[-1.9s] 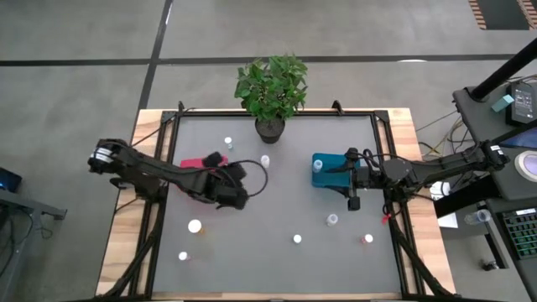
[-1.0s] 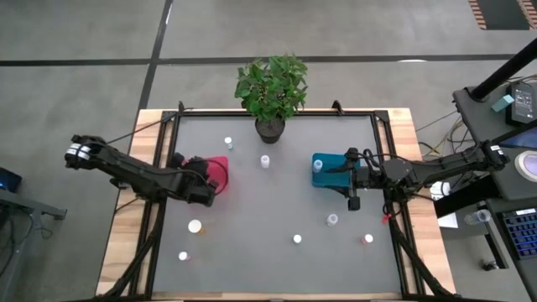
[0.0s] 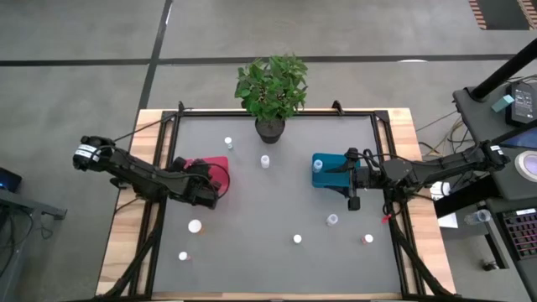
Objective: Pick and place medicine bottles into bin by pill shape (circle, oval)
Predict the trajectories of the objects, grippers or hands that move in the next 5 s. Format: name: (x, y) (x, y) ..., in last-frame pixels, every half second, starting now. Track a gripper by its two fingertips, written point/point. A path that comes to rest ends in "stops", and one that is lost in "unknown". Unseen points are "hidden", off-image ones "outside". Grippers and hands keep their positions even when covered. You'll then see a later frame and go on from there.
robot's left gripper: (202, 165)/(207, 168) (202, 166)/(209, 171) (223, 159)/(231, 165) (244, 149)/(246, 156) (261, 140)/(267, 145) (266, 140)/(273, 146) (266, 139)/(272, 144) (265, 138)/(272, 144) (230, 133)/(241, 139) (224, 162)/(232, 171) (236, 202)/(236, 213)
robot's right gripper: (324, 185)/(324, 173) (324, 185)/(324, 173) (324, 185)/(324, 173) (324, 185)/(324, 172) (323, 182)/(324, 170) (323, 182)/(324, 170) (323, 181)/(324, 169) (323, 181)/(324, 169) (323, 181)/(324, 169) (316, 194)/(315, 183) (302, 207)/(302, 195)

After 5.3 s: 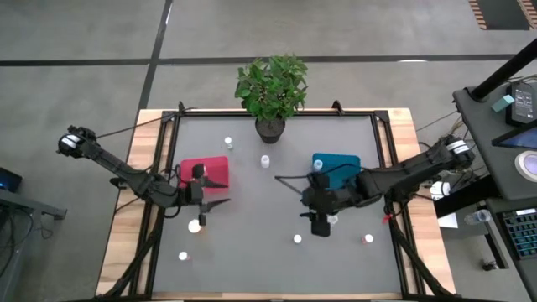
white-capped bottle with blue label: (297, 240) (297, 240) (297, 240) (297, 239) (296, 238) (279, 211) (264, 193) (256, 190) stops
robot's left gripper: (229, 187)/(230, 198) (233, 187)/(234, 198) (235, 187)/(236, 198) (235, 187)/(236, 198) (235, 187)/(236, 198) (234, 187)/(236, 198) (236, 187)/(237, 201) (248, 186)/(250, 199) (251, 184)/(253, 197) (251, 184)/(253, 196) (252, 186)/(253, 190)
robot's right gripper: (301, 215)/(301, 203) (307, 235)/(305, 223) (302, 247)/(300, 235) (295, 248)/(293, 237) (294, 244)/(293, 238) (275, 214)/(275, 207) (258, 194)/(258, 187) (249, 193)/(249, 186) stops

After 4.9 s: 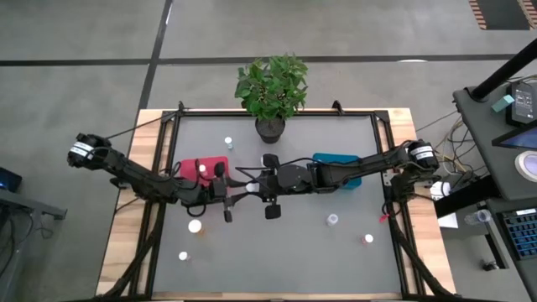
white-capped bottle with blue label: (253, 188) (250, 188) (246, 187) (243, 187) (243, 186) (243, 186) (243, 187) (243, 189) (243, 189) (243, 189) (247, 190)
robot's right gripper: (248, 190)/(248, 183) (248, 191)/(248, 179) (261, 197)/(261, 182) (252, 193)/(254, 179) (251, 194)/(253, 181) (245, 193)/(247, 180) (245, 193)/(246, 181) (245, 192)/(246, 185) (245, 192)/(246, 185) stops

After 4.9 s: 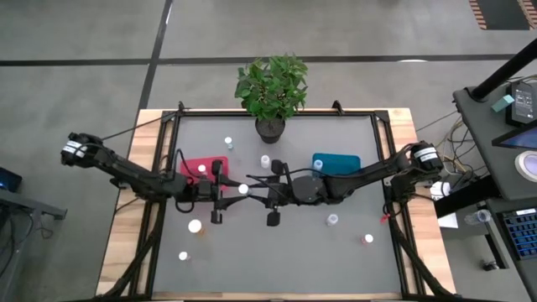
white-capped bottle with blue label: (245, 190) (256, 190) (261, 190) (262, 190) (262, 190) (262, 190) (262, 190) (237, 185) (219, 178) (213, 170) hidden
robot's left gripper: (247, 186)/(247, 196) (243, 185)/(243, 194) (254, 182)/(255, 196) (261, 183)/(263, 197) (261, 185)/(262, 195) (261, 187)/(262, 193) (259, 186)/(260, 192) (238, 180)/(240, 186) (218, 172)/(220, 177) (214, 162)/(218, 166) (221, 163)/(225, 166)
robot's right gripper: (248, 193)/(249, 187) (262, 194)/(262, 187) (265, 194)/(265, 188) (266, 194)/(266, 189) (266, 194)/(266, 189) (265, 195)/(266, 189) (266, 197)/(267, 185) (282, 193)/(284, 180) (294, 188)/(296, 174) (299, 185)/(301, 172) (299, 185)/(301, 172)

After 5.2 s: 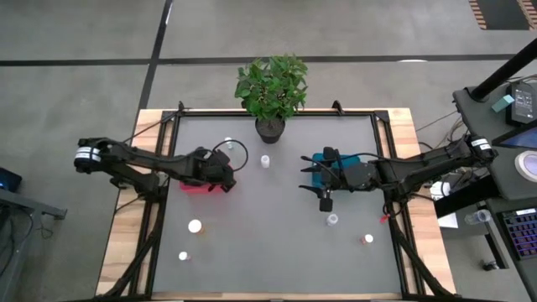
robot's left gripper: (221, 163)/(225, 167) (220, 160)/(224, 164) (220, 158)/(225, 162) (221, 159)/(225, 162) (221, 159)/(225, 163) (218, 158)/(226, 164) (218, 156)/(227, 164) (236, 158)/(240, 171) (238, 165)/(239, 179) (234, 163)/(236, 177) (229, 161)/(231, 176)
robot's right gripper: (299, 185)/(301, 172) (299, 185)/(301, 172) (299, 185)/(301, 172) (299, 185)/(301, 172) (299, 185)/(301, 172) (299, 185)/(301, 172) (299, 185)/(301, 172) (291, 190)/(293, 178) (276, 183)/(281, 173) (266, 166)/(273, 158) (259, 161)/(268, 155)

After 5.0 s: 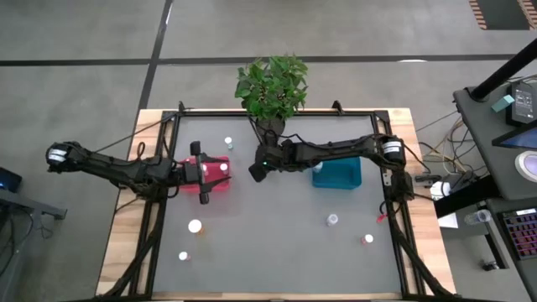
robot's right gripper: (259, 161)/(267, 155) (257, 162)/(265, 155) (256, 158)/(264, 152) (257, 160)/(266, 154) (258, 163)/(266, 156) (260, 162)/(265, 158) (259, 167)/(264, 161) (279, 172)/(284, 166) (310, 167)/(316, 163) (335, 162)/(342, 160) (339, 163)/(346, 161)

